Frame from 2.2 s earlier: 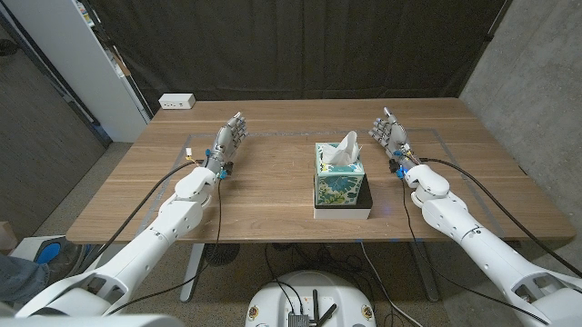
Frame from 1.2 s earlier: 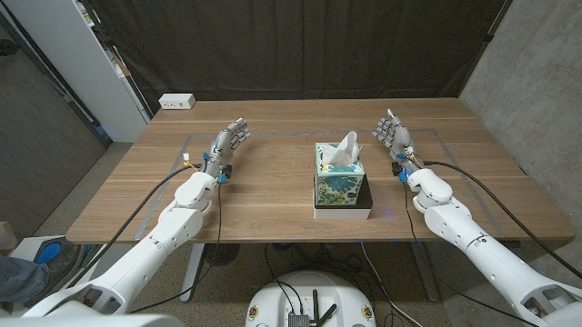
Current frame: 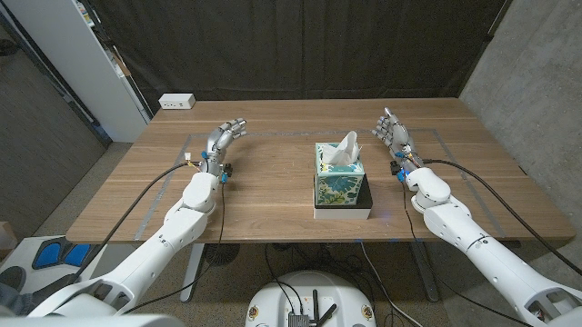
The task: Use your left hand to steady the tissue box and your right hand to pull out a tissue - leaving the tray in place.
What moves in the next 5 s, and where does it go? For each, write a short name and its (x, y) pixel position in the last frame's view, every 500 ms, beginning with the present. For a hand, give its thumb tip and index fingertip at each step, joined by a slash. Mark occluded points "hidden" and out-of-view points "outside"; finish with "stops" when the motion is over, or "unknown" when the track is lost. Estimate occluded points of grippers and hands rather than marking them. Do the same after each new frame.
left robot hand: (245, 122)/(241, 119) (251, 122)/(243, 116) (256, 123)/(244, 114) (257, 125)/(241, 113) (257, 131)/(242, 117) (256, 138)/(241, 124) (255, 145)/(239, 130) (254, 153)/(239, 136) (253, 163)/(237, 145) (253, 169)/(238, 151) (256, 173)/(243, 154)

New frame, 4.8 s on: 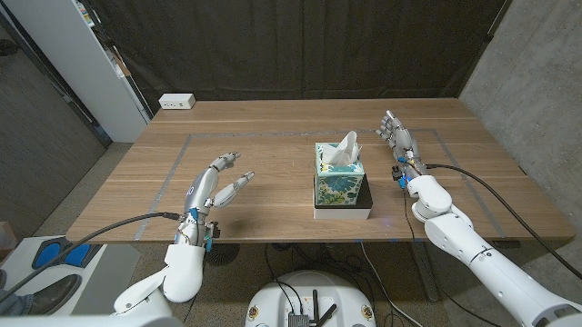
left robot hand: (254, 173)/(239, 154) (260, 175)/(249, 155) (266, 177)/(260, 157) (275, 181)/(271, 155) (286, 185)/(278, 151) (297, 187)/(288, 147) (308, 188)/(299, 146) (317, 188)/(308, 146) (323, 187)/(315, 146) (327, 189)/(320, 150) (328, 189)/(322, 152)
right robot hand: (387, 111)/(384, 117) (389, 112)/(384, 119) (388, 112)/(383, 118) (387, 112)/(382, 118) (388, 113)/(384, 120) (391, 115)/(386, 121) (394, 116)/(388, 123) (397, 118)/(391, 124) stops

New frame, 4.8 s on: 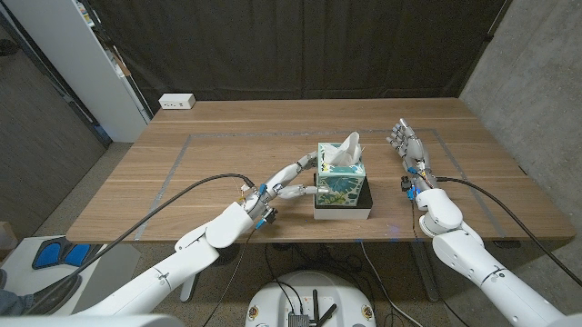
green floral tissue box: (340, 174) (338, 174) (335, 173) (331, 171) (330, 167) (330, 162) (331, 158) stops
white tissue: (345, 152) (342, 151) (340, 150) (337, 148) (336, 144) (336, 137) (336, 134) stops
left robot hand: (329, 190)/(323, 152) (327, 188)/(321, 152) (324, 186)/(318, 152) (321, 184)/(314, 151) (321, 180)/(314, 147) (321, 175)/(314, 142) (322, 171)/(314, 138) stops
right robot hand: (401, 119)/(396, 125) (400, 119)/(395, 125) (399, 119)/(393, 125) (397, 118)/(392, 124) (396, 118)/(391, 124) (396, 118)/(391, 125) (397, 119)/(392, 126) (399, 122)/(393, 128) (402, 128)/(394, 134) (406, 135)/(397, 140) (409, 139)/(399, 144)

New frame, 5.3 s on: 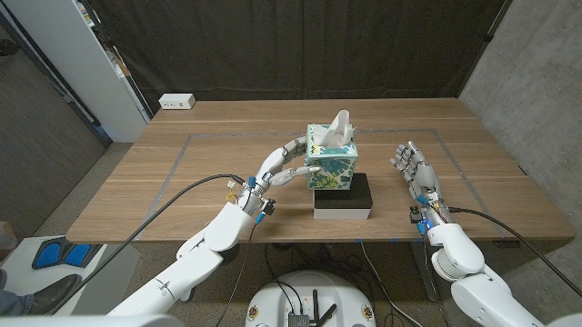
right robot hand: (410, 142)/(400, 145) (411, 141)/(400, 145) (413, 136)/(402, 140) (417, 127)/(404, 133) (423, 114)/(408, 123) (433, 101)/(417, 110) (441, 88)/(424, 100) (440, 86)/(427, 96) (433, 88)/(431, 92) (423, 92)/(432, 87) (414, 94)/(431, 83)

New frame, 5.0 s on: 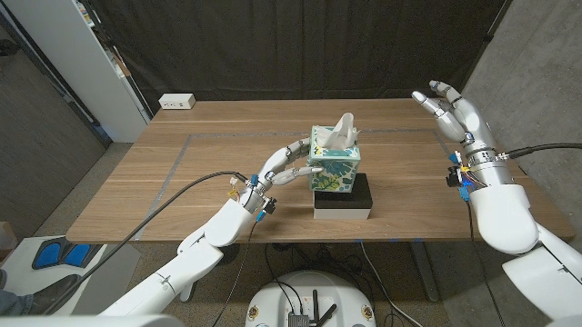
right robot hand: (414, 94)/(431, 83) (406, 98)/(429, 81) (402, 103)/(428, 80) (399, 107)/(426, 81) (393, 106)/(416, 81) (382, 106)/(402, 78) (367, 106)/(383, 77) (355, 107)/(369, 77) (350, 110)/(362, 80) (348, 114)/(358, 85) (349, 118)/(355, 92)

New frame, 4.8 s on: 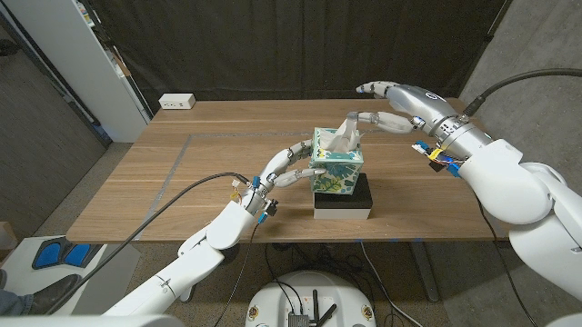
right robot hand: (348, 115)/(356, 89) (351, 122)/(353, 96) (352, 127)/(349, 102) (351, 130)/(347, 108) (351, 132)/(344, 113) (348, 134)/(341, 120) (346, 134)/(339, 126) (345, 133)/(340, 131) (345, 130)/(341, 129) (346, 125)/(342, 122) (346, 122)/(343, 117)

